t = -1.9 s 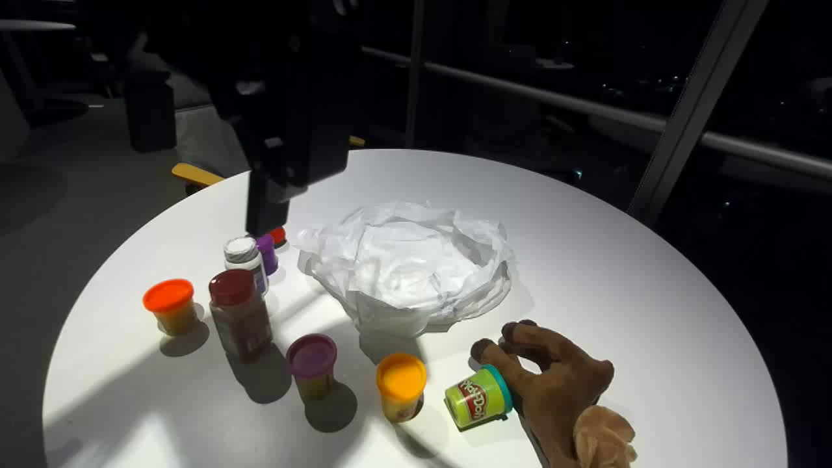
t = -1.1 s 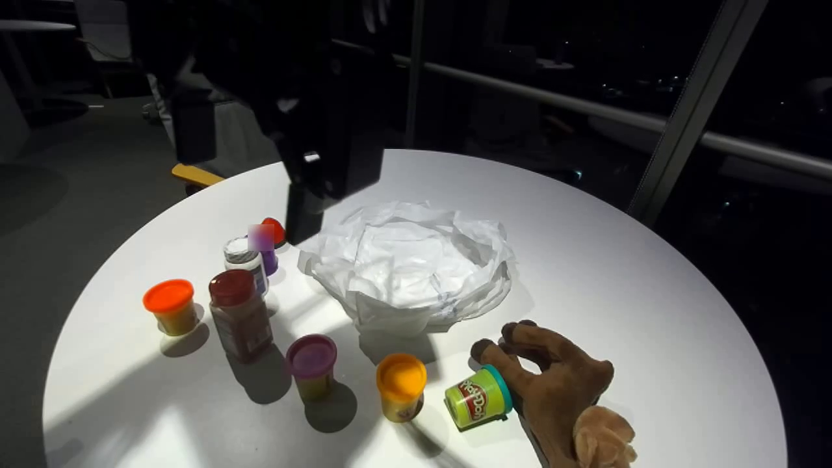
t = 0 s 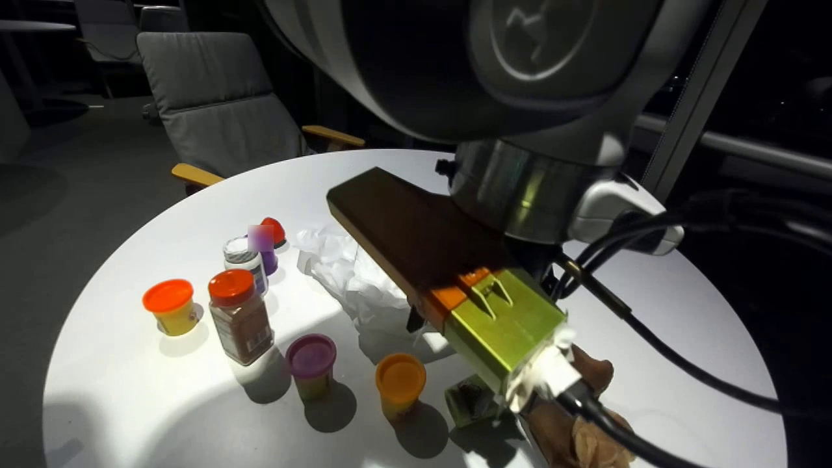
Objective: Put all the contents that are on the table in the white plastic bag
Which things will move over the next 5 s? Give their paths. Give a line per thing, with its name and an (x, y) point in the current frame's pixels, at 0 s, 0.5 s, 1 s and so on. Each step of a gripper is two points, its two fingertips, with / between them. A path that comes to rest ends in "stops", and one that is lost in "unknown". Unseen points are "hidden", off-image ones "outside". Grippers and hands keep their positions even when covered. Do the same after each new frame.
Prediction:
Play-Doh tub with teal lid: (478, 398) (478, 397) (478, 396) (474, 386) (419, 266) (416, 211) hidden hidden (406, 235) hidden hidden
gripper: (484, 405)/(418, 333) (497, 434)/(437, 360) (503, 437)/(456, 377) (486, 409)/(461, 378) (426, 272)/(401, 256) (429, 214)/(406, 205) (425, 242)/(406, 231) (422, 218)/(385, 196) (392, 236)/(342, 204) (380, 313)/(331, 261) (402, 404)/(351, 333)

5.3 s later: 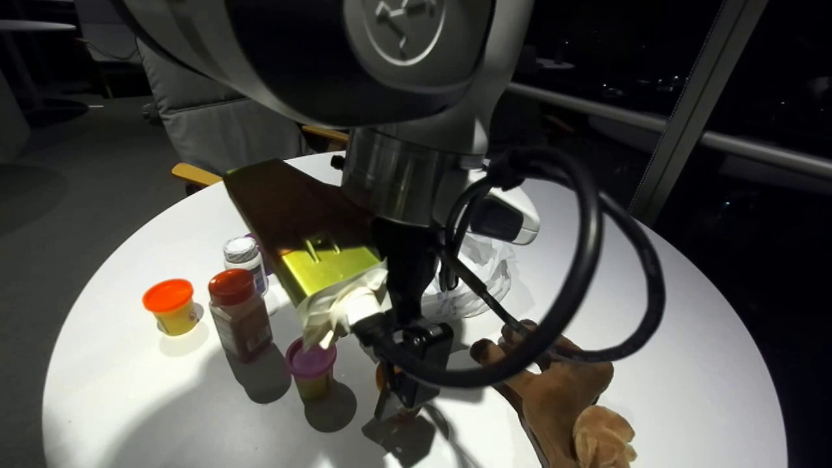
Play-Doh tub with light orange lid: (400, 386) (400, 386) (403, 366) (407, 341) (412, 317) (418, 293) (423, 277) stops
gripper: (388, 413)/(339, 342) (408, 394)/(355, 332) (420, 415)/(370, 353) (408, 403)/(381, 365) (416, 277)/(386, 252) (422, 256)/(393, 238) (441, 285)/(408, 264) (425, 242)/(371, 212) (326, 290)/(268, 244) (308, 371)/(243, 318) (320, 399)/(255, 352)

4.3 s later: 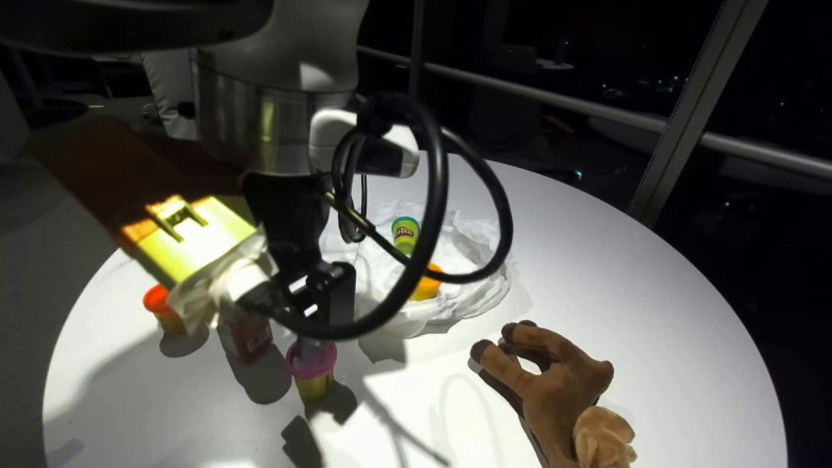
Play-Doh tub with magenta lid: (312, 367) (312, 367) (312, 367) (329, 360) (350, 267) (369, 237) (374, 252) (370, 268) stops
gripper: (307, 348)/(244, 295) (313, 397)/(248, 346) (338, 393)/(276, 352) (354, 400)/(322, 378) (376, 305)/(345, 288) (383, 233)/(358, 218) (394, 278)/(372, 262) (385, 279)/(360, 259) (377, 260)/(332, 229) (301, 253)/(254, 218) (268, 306)/(211, 267)

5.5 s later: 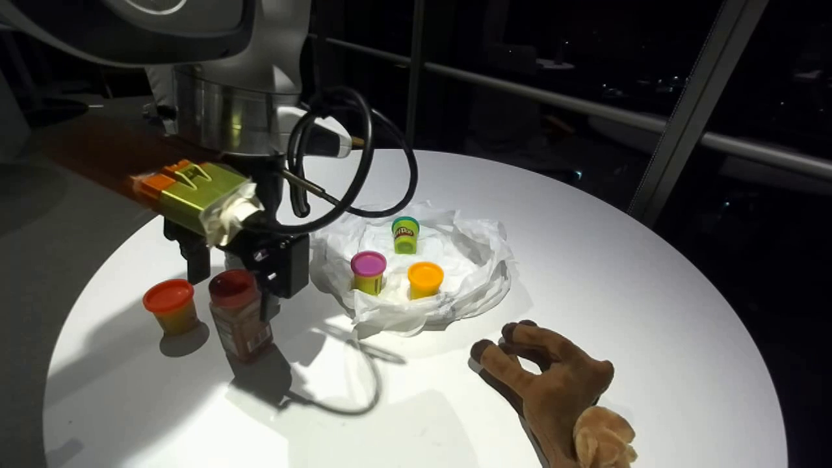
spice jar with red lid: (241, 317) (243, 316) (256, 294) (269, 231) (311, 178) (344, 207) (348, 225) (347, 231) stops
gripper: (269, 315)/(202, 283) (251, 323)/(210, 305) (262, 300)/(226, 287) (266, 220)/(229, 213) (319, 172)/(287, 167) (354, 205)/(326, 199) (355, 225)/(329, 216) (360, 209)/(318, 194) (296, 165)/(241, 147) (252, 249)/(189, 231) (255, 271)/(190, 256)

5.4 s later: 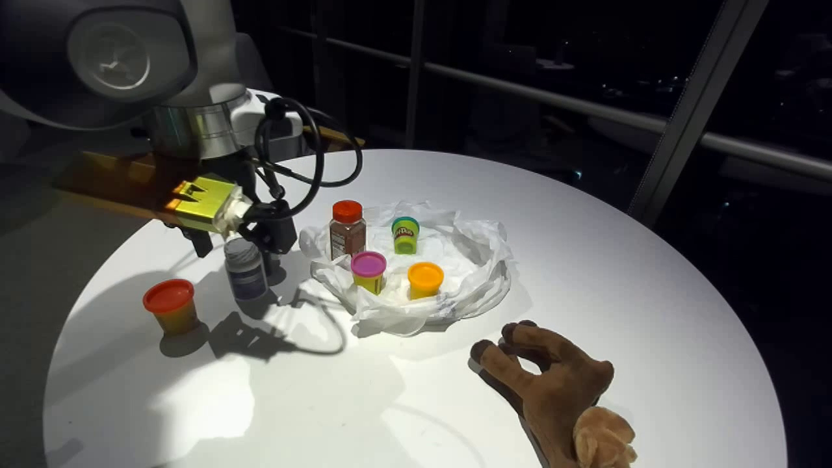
white pill bottle with blue label: (246, 269) (247, 270) (266, 279) (282, 201) (333, 156) (373, 180) (386, 202) (383, 217) stops
gripper: (271, 267)/(207, 253) (285, 264)/(229, 250) (282, 276)/(249, 269) (291, 206)/(259, 199) (348, 153)/(320, 147) (393, 178)/(369, 171) (399, 204)/(375, 195) (398, 215)/(372, 204) (384, 185)/(340, 168) (301, 169)/(253, 153) (290, 228)/(242, 215)

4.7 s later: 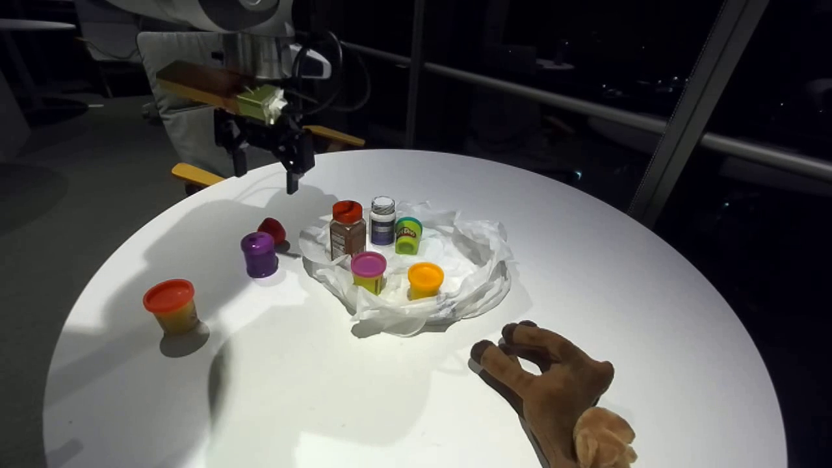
red toy strawberry: (270, 233) (270, 233) (271, 233) (275, 232) (287, 188) (347, 136) (413, 180) (439, 223) (439, 242) (433, 248) (434, 247)
gripper: (292, 188)/(244, 173) (291, 237)/(243, 224) (290, 243)/(253, 233) (287, 242)/(264, 236) (294, 206)/(271, 201) (357, 131)/(331, 130) (431, 204)/(404, 197) (448, 226)/(425, 214) (468, 224)/(429, 201) (449, 179)/(401, 152) (330, 176)/(279, 149)

